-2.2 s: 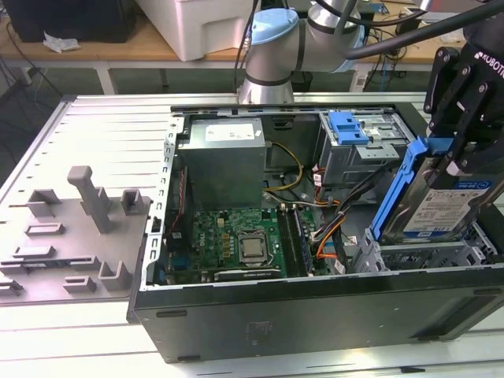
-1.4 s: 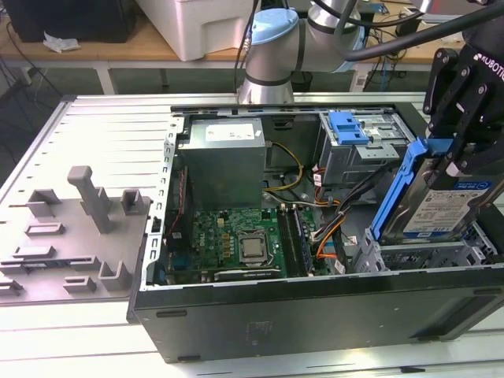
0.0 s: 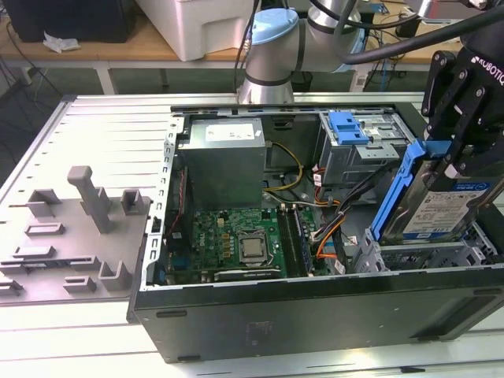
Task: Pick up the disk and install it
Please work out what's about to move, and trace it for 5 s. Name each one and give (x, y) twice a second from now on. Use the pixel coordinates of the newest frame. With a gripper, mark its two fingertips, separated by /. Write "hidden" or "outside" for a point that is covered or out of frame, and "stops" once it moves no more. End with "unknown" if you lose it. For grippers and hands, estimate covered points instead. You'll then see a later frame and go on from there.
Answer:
hard disk in blue caddy: (436, 197) (436, 197) (436, 197) (438, 194) (440, 191) (441, 188) stops
gripper: (426, 164)/(438, 183) (426, 165)/(437, 184) (426, 165)/(437, 184) (428, 162)/(439, 181) (430, 157)/(442, 176) (433, 153)/(444, 172) stops

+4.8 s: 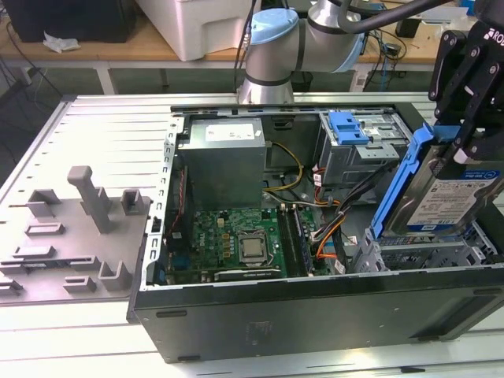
hard disk in blue caddy: (443, 185) (443, 185) (442, 185) (442, 186) (442, 187) (441, 189) (440, 190) (439, 191) (438, 193) (436, 195) (435, 197)
gripper: (433, 151)/(445, 170) (433, 151)/(445, 170) (432, 151)/(445, 170) (433, 152)/(445, 171) (432, 153)/(445, 172) (431, 154)/(444, 173) (431, 156)/(443, 175) (430, 158)/(442, 177) (428, 160)/(441, 179) (427, 162)/(439, 181) (426, 164)/(438, 183)

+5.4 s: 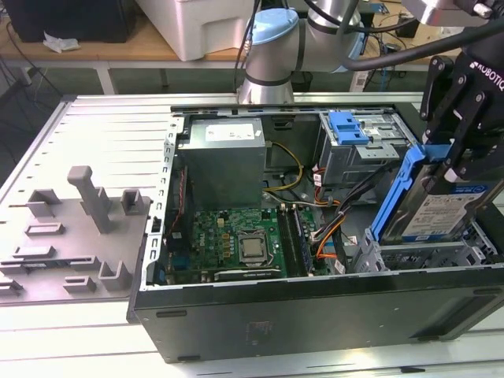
hard disk in blue caddy: (434, 199) (433, 201) (432, 203) (431, 205) (430, 207) (428, 209) stops
gripper: (425, 166)/(437, 185) (424, 168)/(436, 187) (423, 171)/(435, 190) (422, 173)/(433, 192) (421, 175)/(432, 193) (420, 177)/(431, 196) stops

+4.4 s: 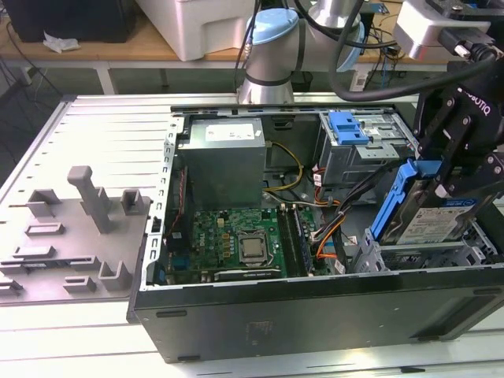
hard disk in blue caddy: (427, 211) (427, 211) (423, 219) (412, 240) (401, 261) stops
gripper: (418, 180)/(429, 199) (418, 180)/(429, 199) (418, 180)/(429, 199) (415, 171)/(435, 206) (415, 170)/(436, 207) (415, 171)/(436, 207) (415, 171)/(436, 207) (415, 171)/(436, 208) (416, 171)/(438, 208) (420, 170)/(442, 207) (423, 169)/(444, 205)

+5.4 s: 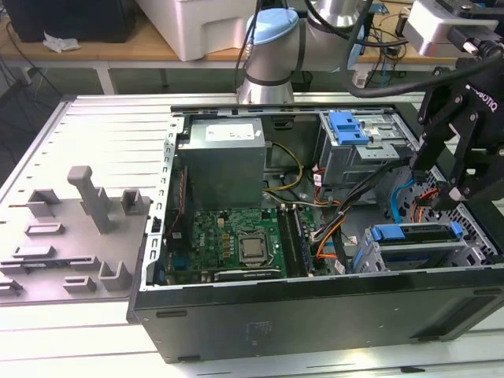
gripper: (422, 166)/(442, 201) (425, 162)/(445, 196) (432, 160)/(451, 194) (440, 158)/(460, 191) (445, 153)/(466, 183) (446, 157)/(463, 180) (448, 161)/(461, 177) (448, 160)/(460, 175) stops

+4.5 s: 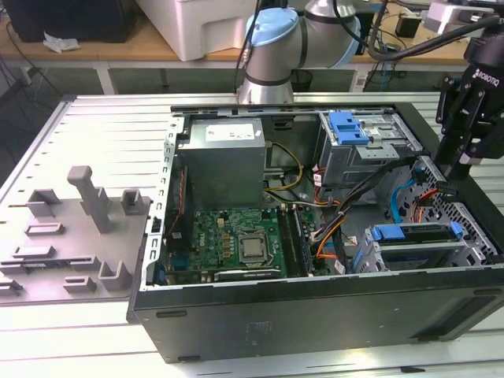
gripper: (443, 160)/(455, 173) (444, 161)/(457, 174) (443, 166)/(456, 178) (440, 166)/(453, 177) (440, 167)/(453, 177) (440, 169)/(453, 179) (441, 171)/(455, 181) (441, 176)/(455, 186) stops

